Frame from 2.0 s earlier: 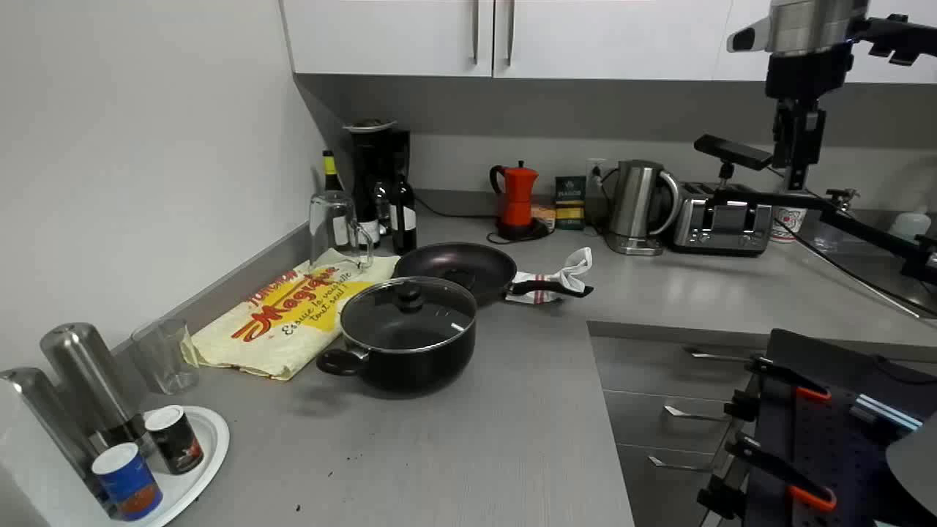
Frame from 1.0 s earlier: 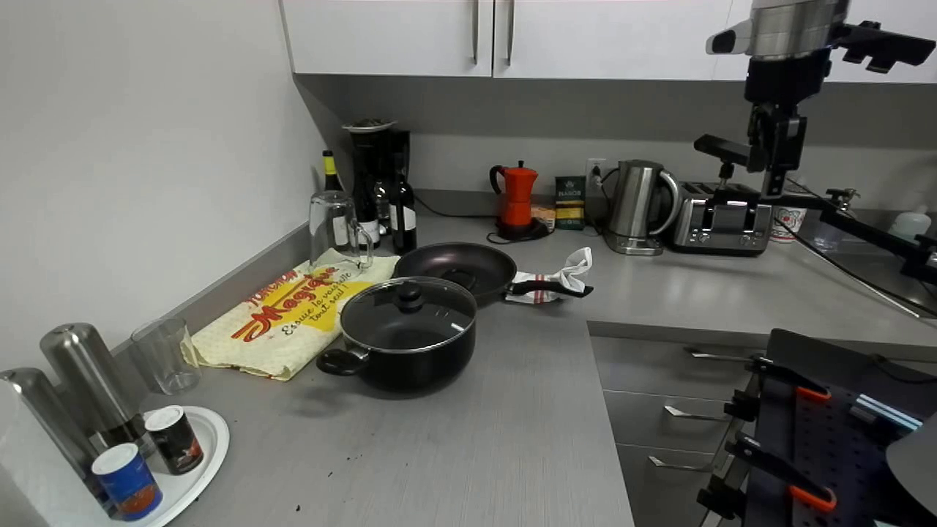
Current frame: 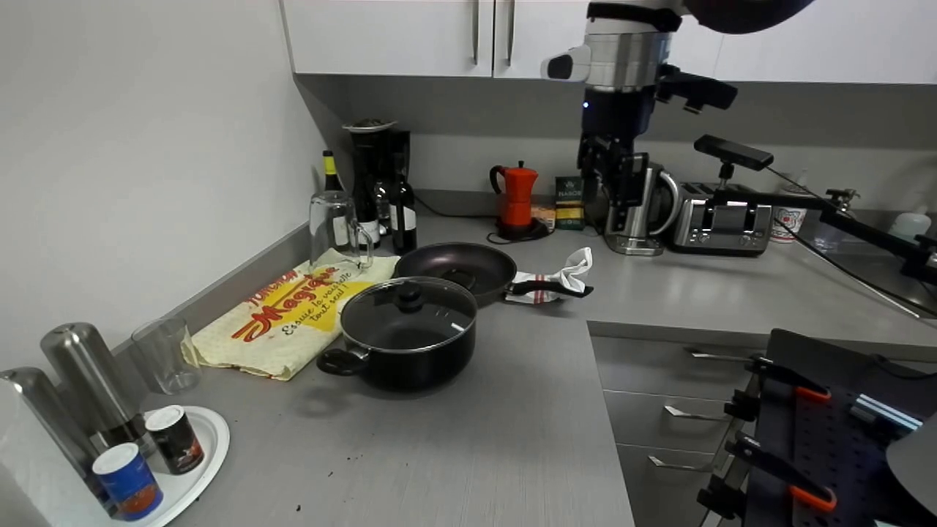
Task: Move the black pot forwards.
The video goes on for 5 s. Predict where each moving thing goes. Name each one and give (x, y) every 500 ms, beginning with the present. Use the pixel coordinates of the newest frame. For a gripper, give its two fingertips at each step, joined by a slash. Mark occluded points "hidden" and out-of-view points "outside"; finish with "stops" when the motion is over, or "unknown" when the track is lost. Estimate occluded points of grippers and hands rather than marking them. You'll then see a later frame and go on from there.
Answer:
gripper: (587, 203)/(611, 231) (498, 236)/(523, 266) (420, 275)/(443, 306) (376, 311)/(401, 339) (349, 339)/(369, 367) (329, 335)/(328, 367) (337, 335)/(325, 368) (336, 353)/(322, 389) (343, 366)/(328, 403) stops

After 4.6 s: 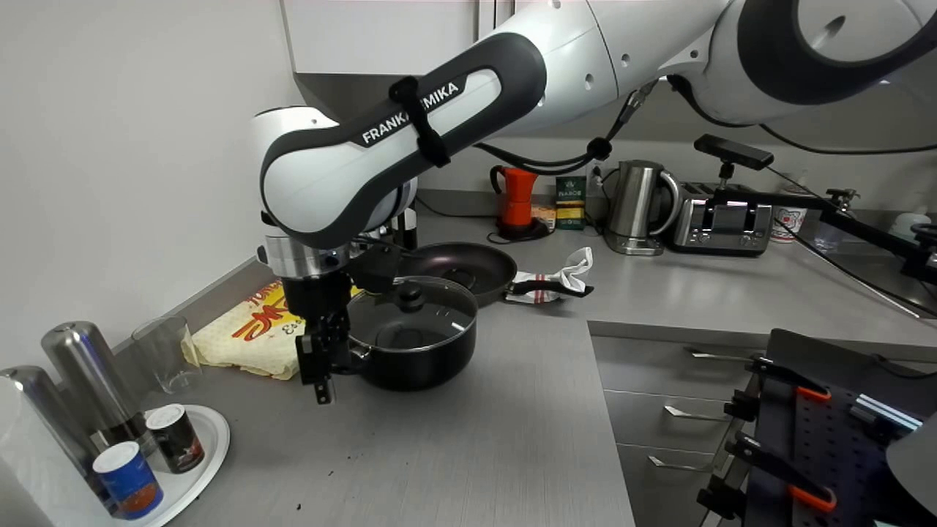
black pot with glass lid: (407, 334) (407, 334) (407, 334) (408, 333) (409, 332) (411, 331) (411, 331) (404, 333) (386, 337) (392, 347) (399, 357)
gripper: (344, 365)/(329, 402) (346, 364)/(331, 400) (345, 360)/(330, 396) (346, 370)/(332, 406) (335, 365)/(320, 401) (335, 355)/(319, 389) (338, 365)/(323, 399) (336, 372)/(328, 392) (331, 383)/(329, 390) (340, 393)/(340, 399) (370, 408)/(371, 415)

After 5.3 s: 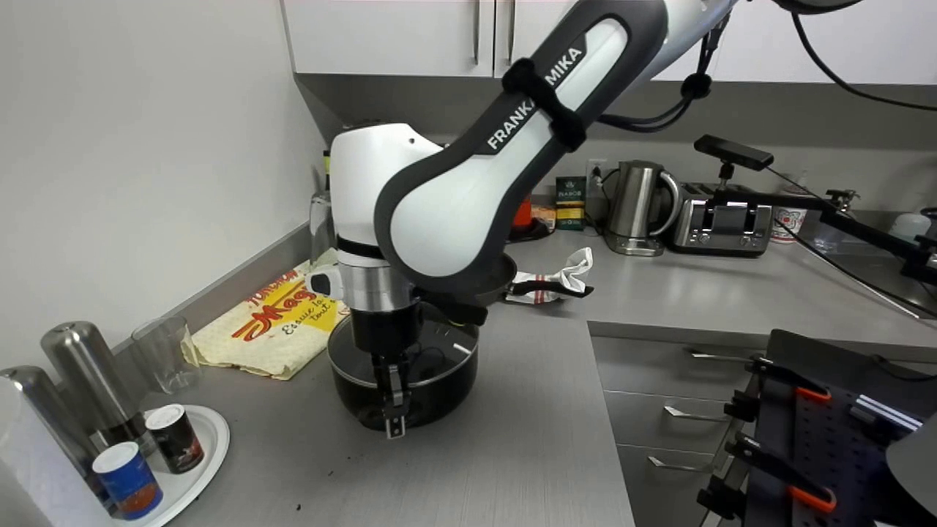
black pot with glass lid: (403, 363) (445, 398) (489, 410) (516, 404) (526, 396) (536, 394) (542, 396) (548, 399) stops
gripper: (391, 424)/(392, 432) (459, 477)/(464, 486) (531, 501)/(539, 512) (555, 492)/(563, 503) (560, 479)/(568, 489) (571, 478)/(579, 487) (588, 490)/(597, 500) (596, 496)/(605, 507) (584, 484)/outside (563, 440)/(616, 504) (559, 421)/(611, 485)

